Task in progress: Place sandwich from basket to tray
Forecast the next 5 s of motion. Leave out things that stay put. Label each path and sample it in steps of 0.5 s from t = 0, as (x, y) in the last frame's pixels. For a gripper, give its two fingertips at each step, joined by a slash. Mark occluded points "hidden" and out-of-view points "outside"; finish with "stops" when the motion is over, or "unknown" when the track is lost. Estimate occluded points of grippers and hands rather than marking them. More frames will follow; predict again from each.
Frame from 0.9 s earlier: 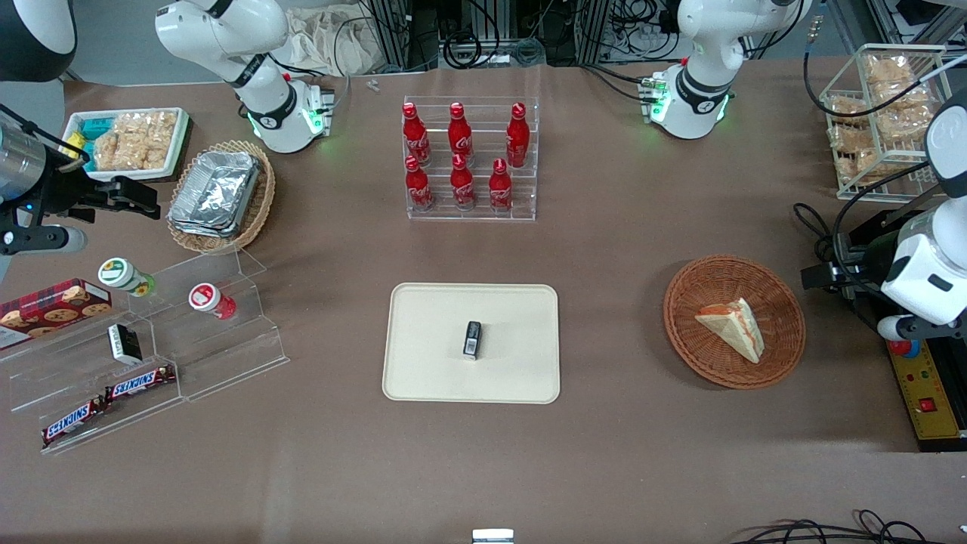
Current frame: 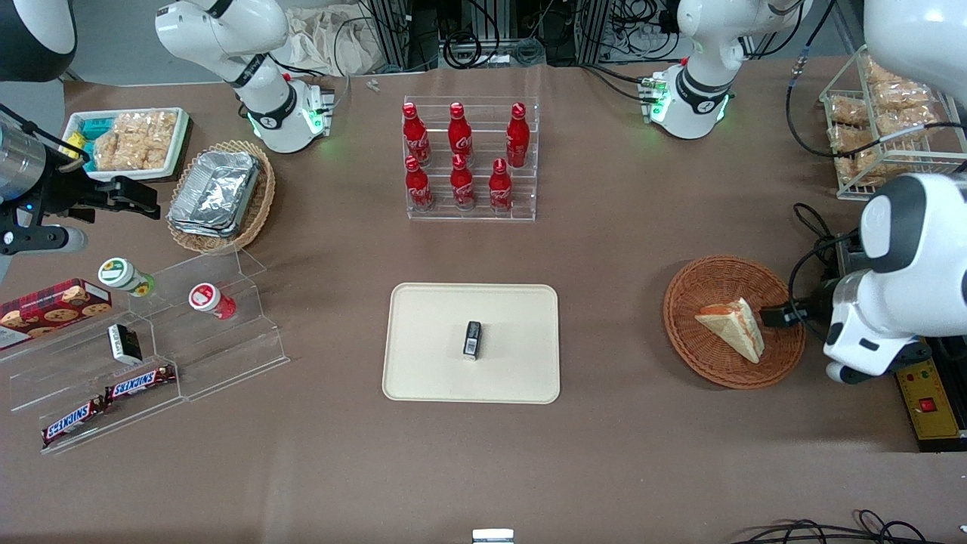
gripper: (769, 322)/(818, 304) (740, 346)/(771, 315) (733, 336)/(762, 306) (729, 330)/(757, 300) (733, 332)/(752, 311) (747, 333)/(753, 325) (777, 329)/(783, 323) (728, 325)/(735, 320) (590, 348)/(598, 345) (539, 342)/(546, 340) (530, 338)/(541, 337)

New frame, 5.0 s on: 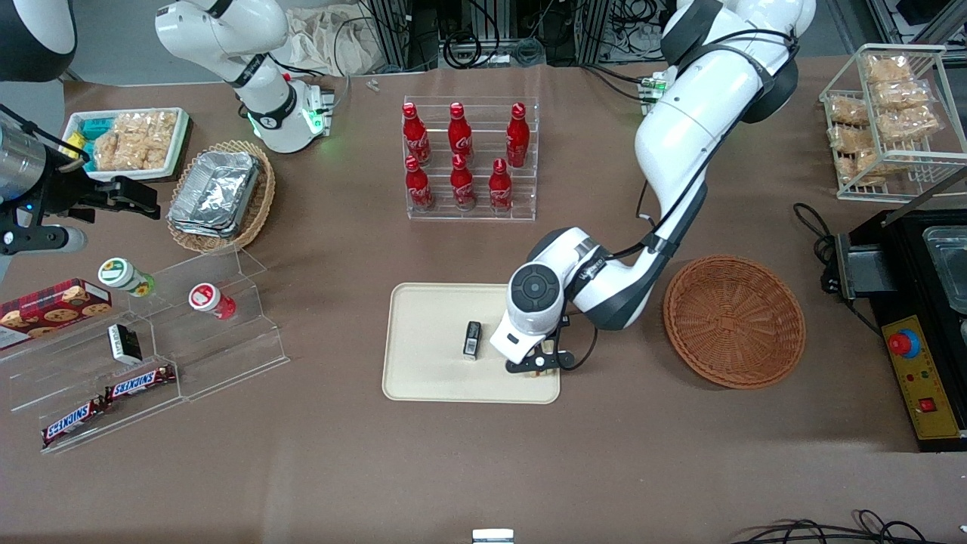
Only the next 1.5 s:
gripper: (530, 338)/(541, 337) (520, 350)/(558, 343) (570, 351)/(615, 334) (652, 298)/(702, 278)

